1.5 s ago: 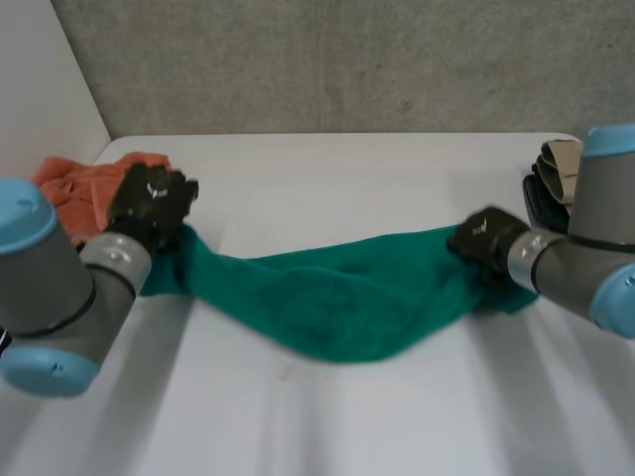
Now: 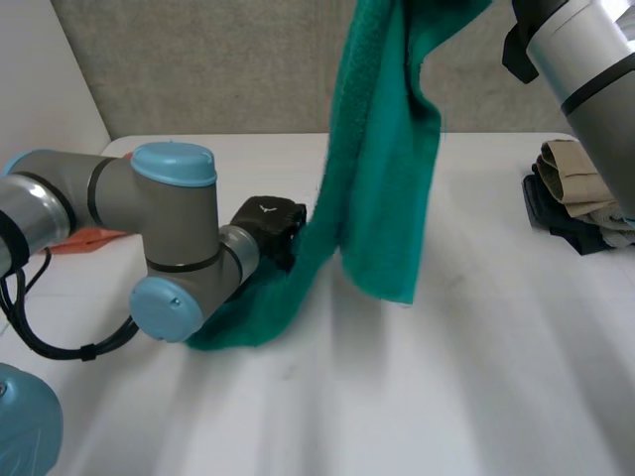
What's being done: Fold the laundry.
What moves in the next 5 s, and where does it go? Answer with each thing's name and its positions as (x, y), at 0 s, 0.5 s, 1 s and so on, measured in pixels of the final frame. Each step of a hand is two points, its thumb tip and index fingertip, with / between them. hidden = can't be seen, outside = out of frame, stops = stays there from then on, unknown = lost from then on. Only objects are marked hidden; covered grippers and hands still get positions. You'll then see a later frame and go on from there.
green towel: (347, 178) (319, 119) (323, 247) (326, 247) (330, 253) (337, 214) (314, 56) (320, 226) (323, 242) (325, 253) (333, 251)
left robot hand: (289, 268)/(300, 236) (159, 89)/(164, 63) (186, 286)/(195, 255) (175, 276)/(186, 246) (165, 282)/(181, 251) (163, 300)/(184, 270) outside (198, 275)/(210, 235) (166, 301)/(184, 241) (151, 304)/(171, 275) (97, 348)/(139, 314)
right robot hand: outside (479, 90)/(467, 57) (464, 309)/(422, 248) (470, 279)/(452, 221) (467, 295)/(446, 264) (495, 297)/(472, 278) outside (468, 235)/(445, 199) (486, 264)/(465, 232) (505, 274)/(480, 245) (570, 321)/(517, 300)

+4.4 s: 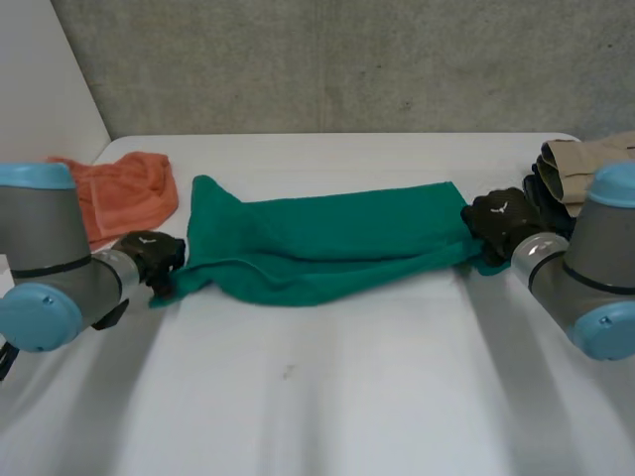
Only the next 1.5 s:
green towel: (323, 242) (333, 298) (332, 59) (334, 178)
left robot hand: (165, 294)/(180, 265) (97, 348)/(139, 314) outside (145, 234)/(155, 203)
right robot hand: (489, 262)/(470, 231) (570, 321)/(517, 300) outside (495, 264)/(478, 228)

